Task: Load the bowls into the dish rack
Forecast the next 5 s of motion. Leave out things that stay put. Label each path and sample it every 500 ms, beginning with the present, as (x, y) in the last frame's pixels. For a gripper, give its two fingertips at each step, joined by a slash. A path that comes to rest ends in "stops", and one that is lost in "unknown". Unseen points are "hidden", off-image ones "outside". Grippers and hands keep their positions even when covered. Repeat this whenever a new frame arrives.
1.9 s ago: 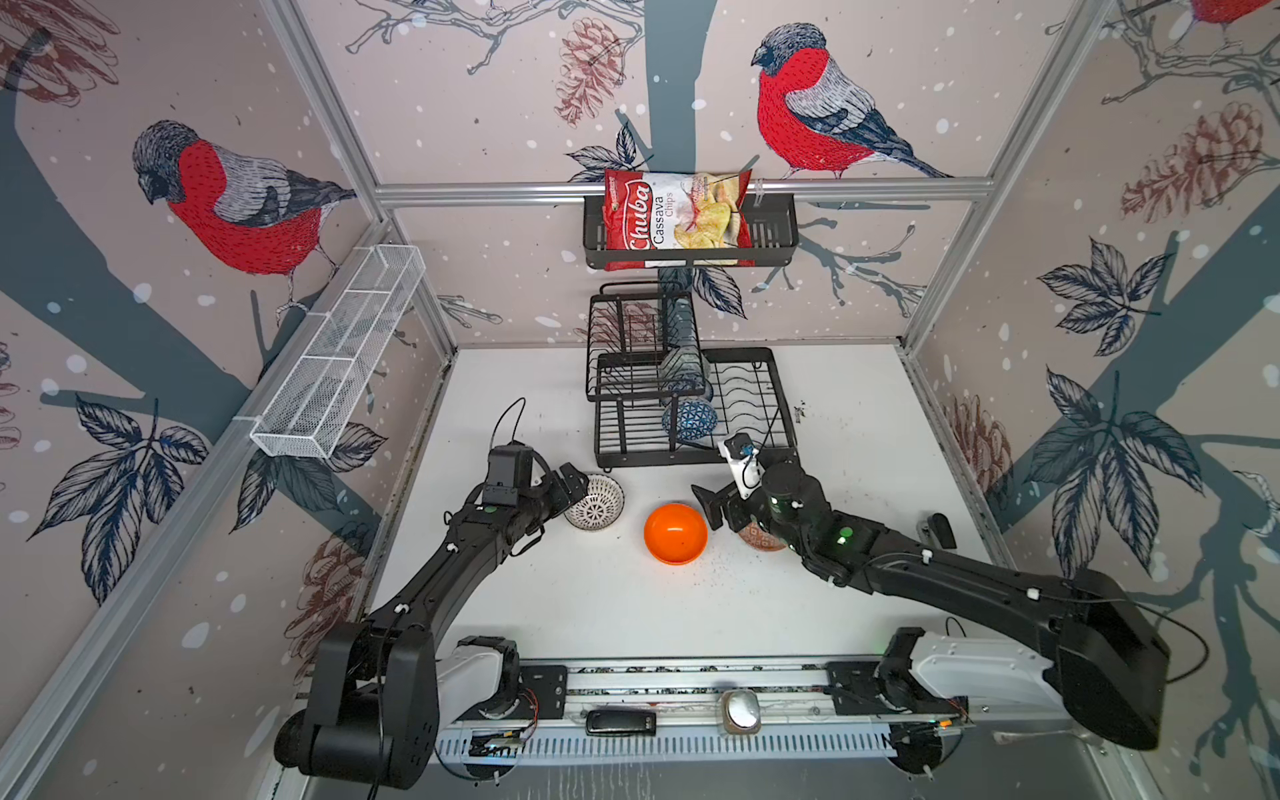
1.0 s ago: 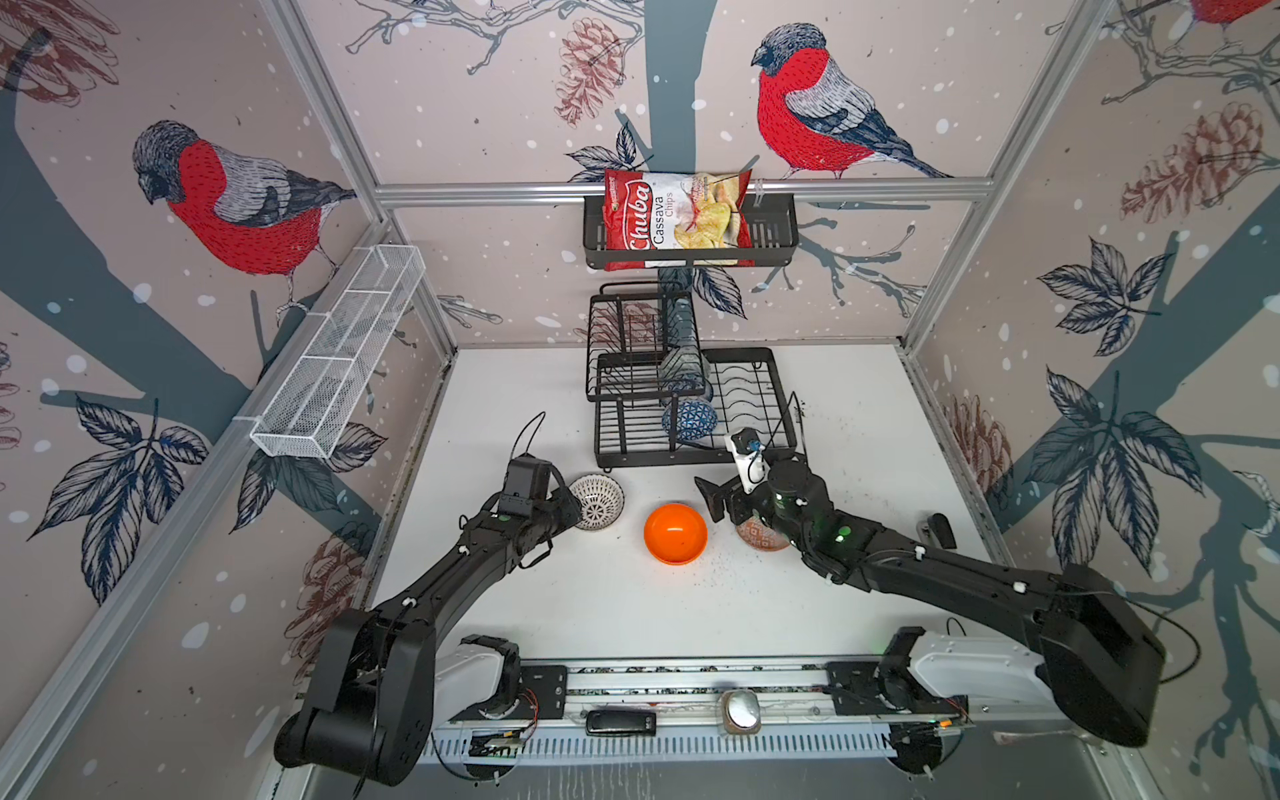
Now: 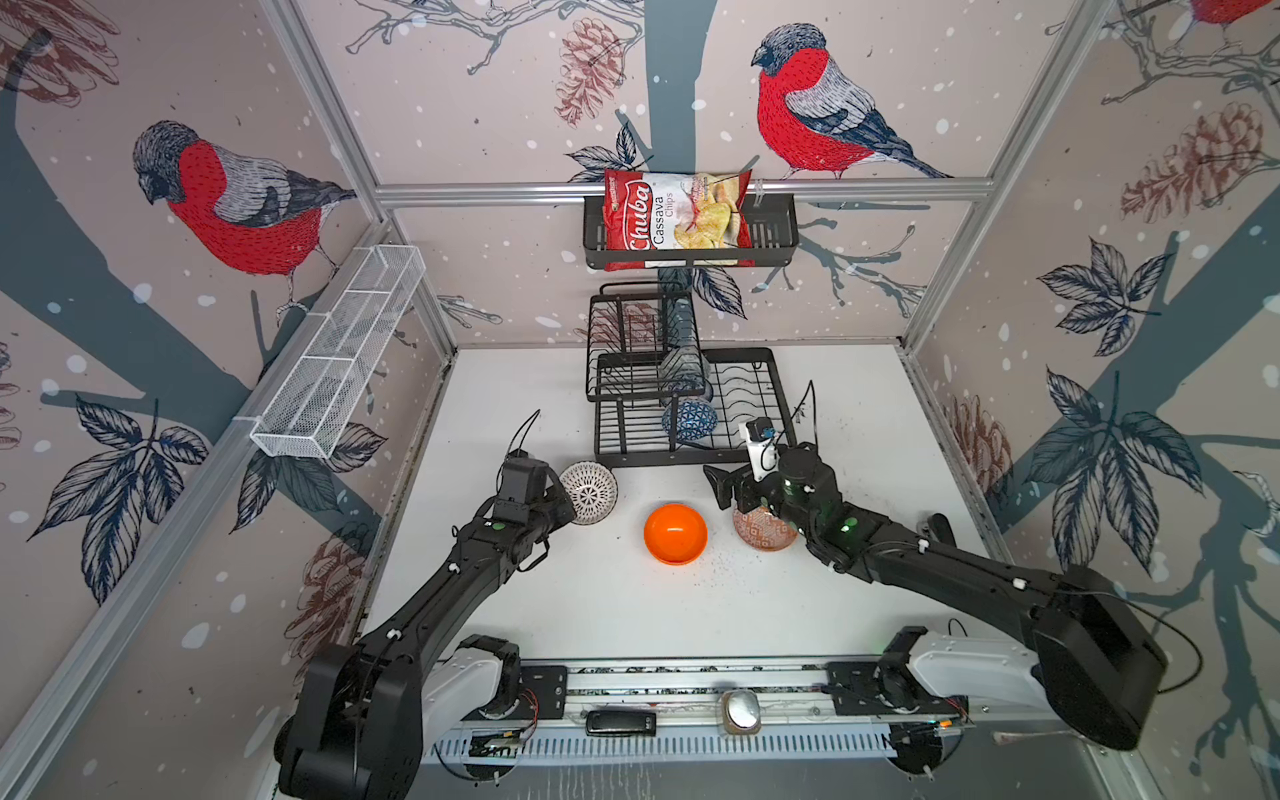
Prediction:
white patterned bowl: (586, 494) (564, 448) (588, 377) (630, 322) (673, 307) (681, 308) (666, 311) (663, 304) (670, 296) (696, 291) (744, 296)
robot's left gripper: (562, 503)/(565, 501) (537, 459)/(540, 457) (508, 373)/(512, 371) (600, 322)/(605, 321) (640, 305)/(645, 304) (648, 314)/(653, 313) (633, 319)/(638, 317) (631, 322)/(636, 321) (623, 321)/(651, 317) (613, 331)/(677, 328) (630, 320)/(693, 327)
robot's right gripper: (706, 468)/(748, 447) (717, 449)/(763, 437) (737, 346)/(781, 359) (735, 274)/(759, 308) (731, 250)/(732, 293) (697, 243)/(693, 281) (668, 266)/(667, 281) (665, 276)/(664, 280) (678, 267)/(677, 271) (707, 267)/(707, 270) (754, 273)/(754, 276)

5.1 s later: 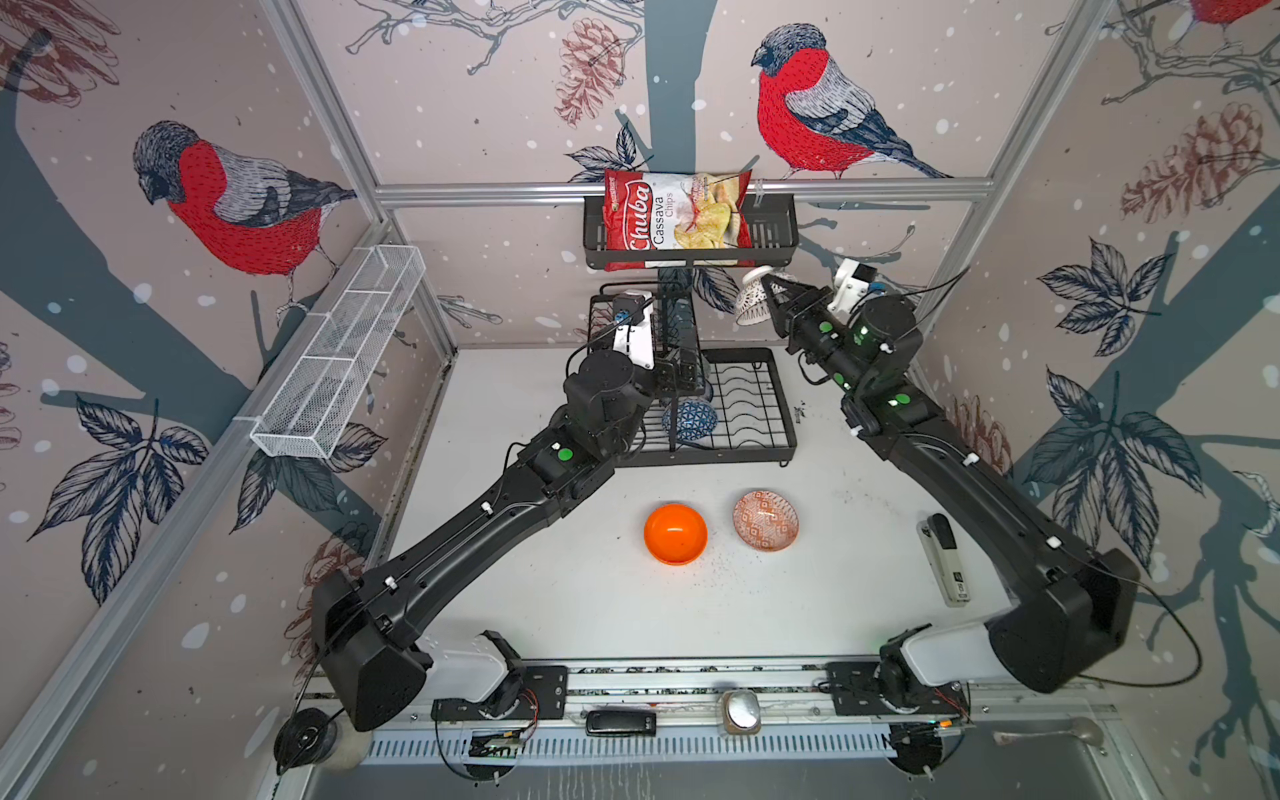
white patterned bowl: (754, 298) (773, 339) (764, 346) (744, 340) (735, 344) (732, 360) stops
robot's left gripper: (632, 321)/(694, 330) (639, 345)/(697, 362) (663, 332)/(717, 356) (668, 333)/(718, 357) (647, 337)/(696, 356) stops
robot's right gripper: (764, 277)/(764, 281) (784, 332)/(785, 334) (760, 341)/(761, 343) (740, 334)/(741, 336) (733, 335)/(734, 337) (732, 348)/(732, 349) (731, 349)/(731, 351) (731, 352)/(732, 354) (733, 354)/(733, 356) stops

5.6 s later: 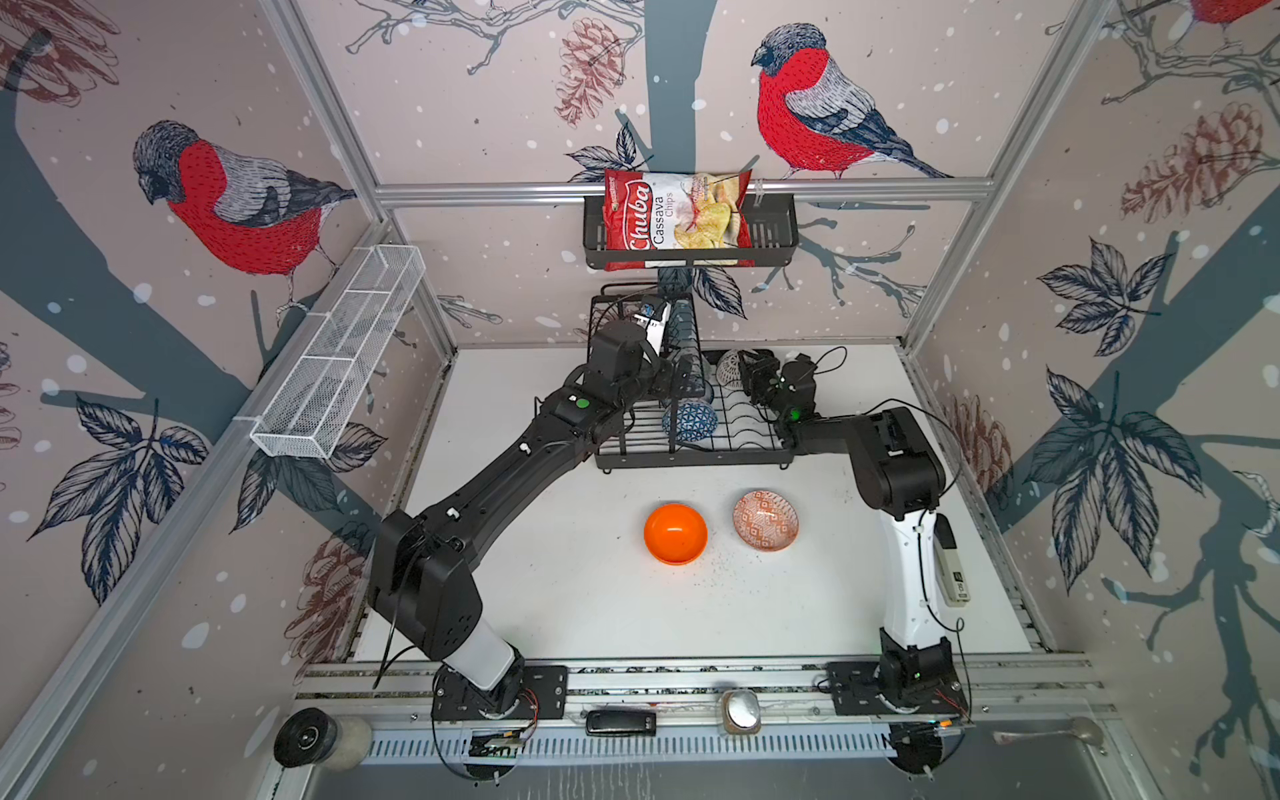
robot's left gripper: (638, 339)/(689, 356) (638, 340)/(689, 356) (629, 335)/(680, 350) (617, 328)/(670, 339) (596, 359)/(650, 362) (590, 460)/(635, 455) (607, 516)/(650, 511) (617, 525)/(656, 524) (634, 524)/(664, 524) (642, 529)/(657, 530) (649, 530)/(653, 531)
robot's right gripper: (739, 352)/(739, 362) (739, 351)/(739, 361) (742, 352)/(742, 365) (752, 345)/(753, 370) (758, 345)/(777, 371) (753, 386)/(792, 399) (752, 441)/(799, 445) (740, 464)/(788, 456) (731, 458)/(779, 450) (742, 454)/(790, 449) (749, 453)/(797, 451)

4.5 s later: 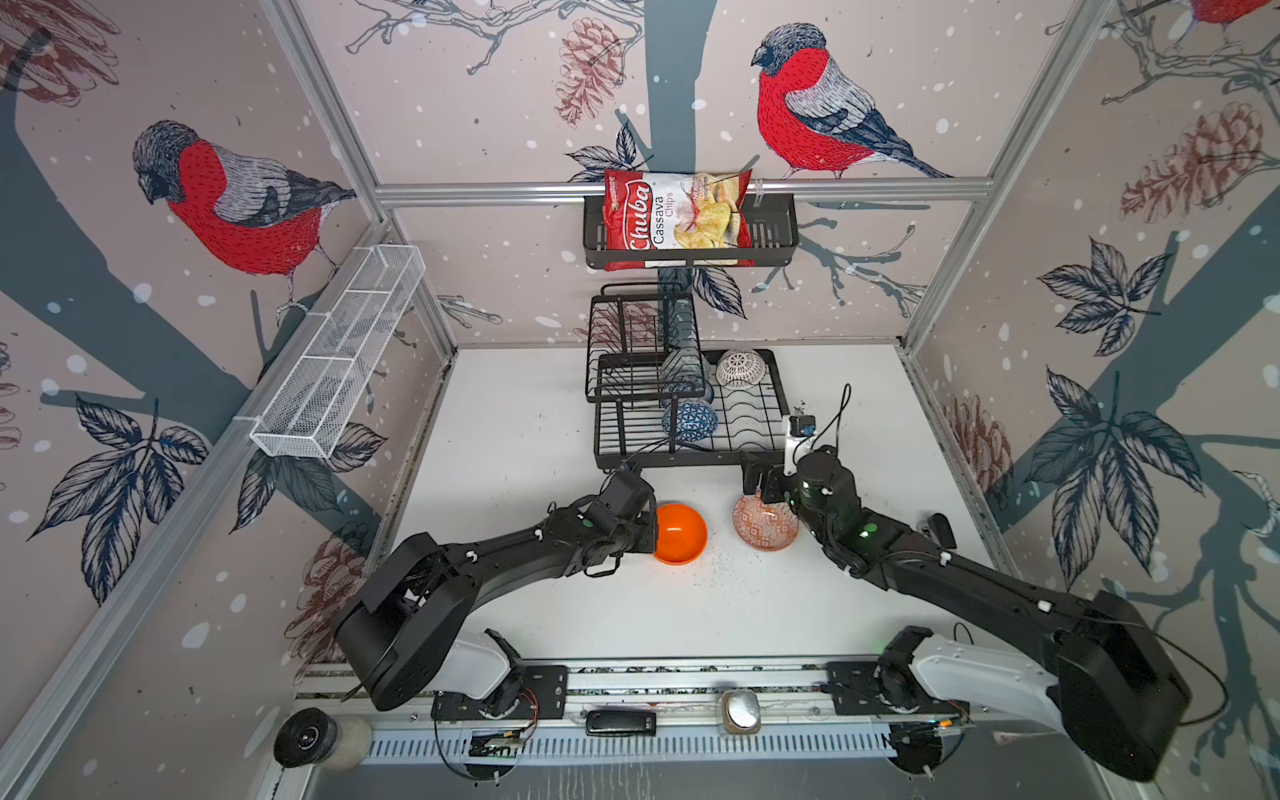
orange bowl: (676, 532) (676, 534) (666, 522) (641, 471) (616, 420) (642, 352) (666, 324) (670, 318) (650, 326) stops
robot's left gripper: (642, 529)/(657, 530) (649, 530)/(653, 531) (640, 517)/(644, 517) (598, 489)/(602, 488) (583, 416)/(587, 415) (605, 350)/(610, 349) (627, 321)/(632, 320) (634, 317)/(639, 316) (617, 329)/(622, 328) stops
robot's right gripper: (742, 454)/(790, 449) (749, 453)/(797, 451) (752, 453)/(799, 452) (754, 454)/(801, 453) (759, 409)/(804, 418) (748, 322)/(776, 349) (703, 282)/(712, 318) (684, 262)/(682, 299) (655, 266)/(651, 298) (649, 289)/(648, 297) (652, 293)/(651, 296)

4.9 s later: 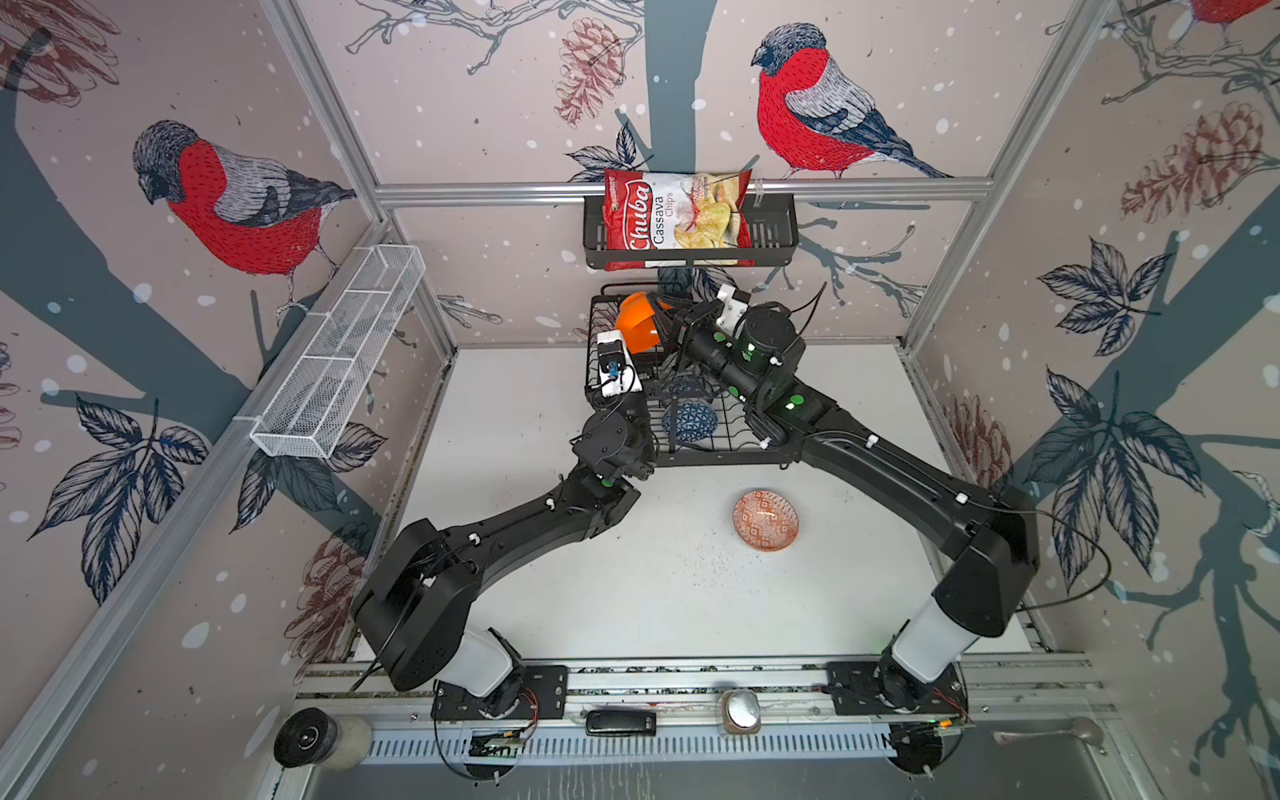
orange bowl: (642, 322) (662, 302) (710, 294) (776, 324) (787, 353) (766, 362) (738, 374) (738, 374) (739, 383) stops
robot's left gripper: (615, 335)/(620, 335) (605, 333)/(640, 328) (595, 336)/(659, 335) (655, 324)/(713, 342) (681, 338)/(734, 360) (693, 339)/(744, 362) (687, 352)/(737, 375) stops
robot's right gripper: (651, 294)/(650, 297) (671, 278)/(670, 282) (722, 275)/(721, 278) (785, 306)/(784, 309) (801, 340)/(801, 342) (768, 343)/(767, 345) (743, 362)/(743, 364) (738, 363)/(737, 366) (736, 367)/(735, 370) (740, 375)/(739, 378) (744, 378)/(743, 381)

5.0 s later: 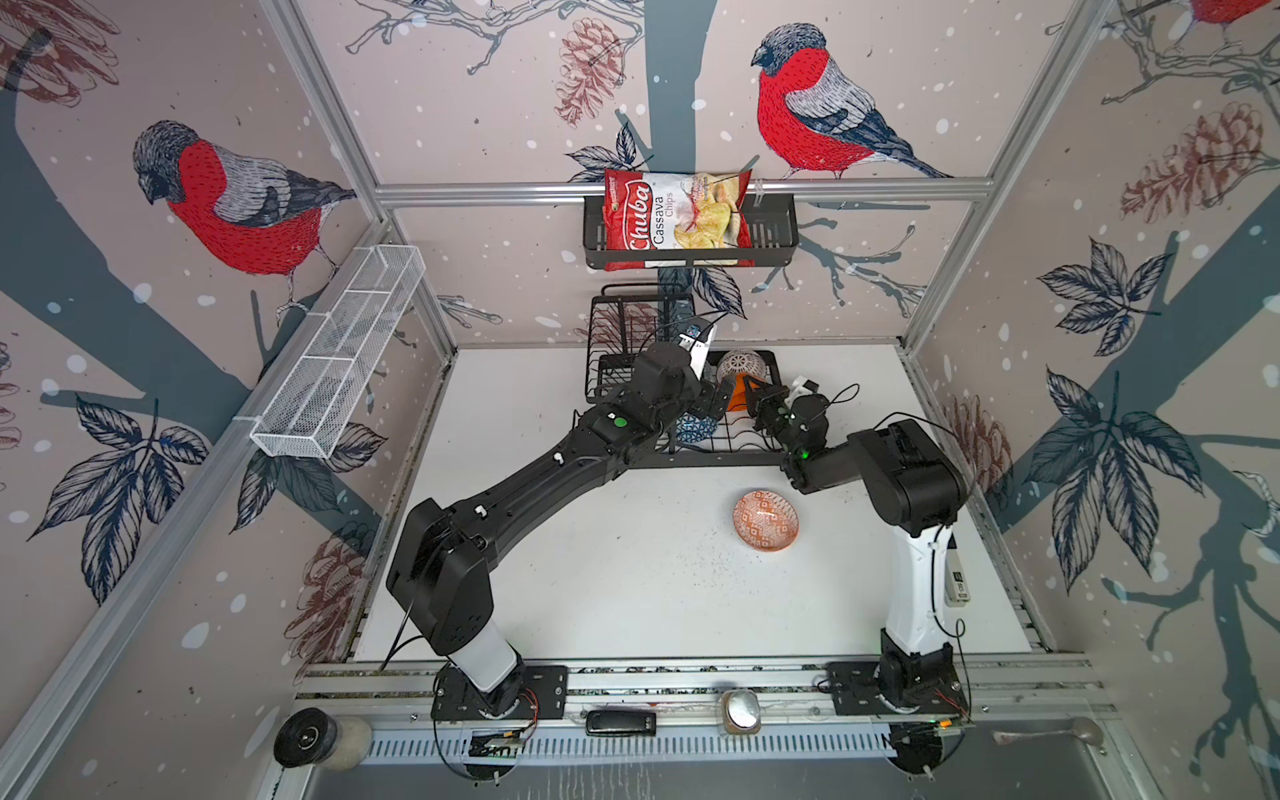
robot's left gripper: (681, 353)/(731, 375) (681, 353)/(730, 375) (680, 353)/(729, 375) (680, 352)/(729, 374) (680, 352)/(729, 374) (679, 352)/(729, 374) (679, 353)/(728, 375) (673, 352)/(723, 374) (675, 350)/(727, 369) (675, 394)/(729, 402) (675, 471)/(727, 479)
robot's right gripper: (744, 378)/(743, 381) (744, 379)/(743, 383) (743, 378)/(743, 383) (743, 376)/(742, 383) (743, 376)/(742, 384) (745, 373)/(743, 384) (749, 367)/(747, 385) (755, 355)/(754, 381) (768, 349)/(778, 377) (798, 378)/(830, 401) (812, 424)/(847, 447)

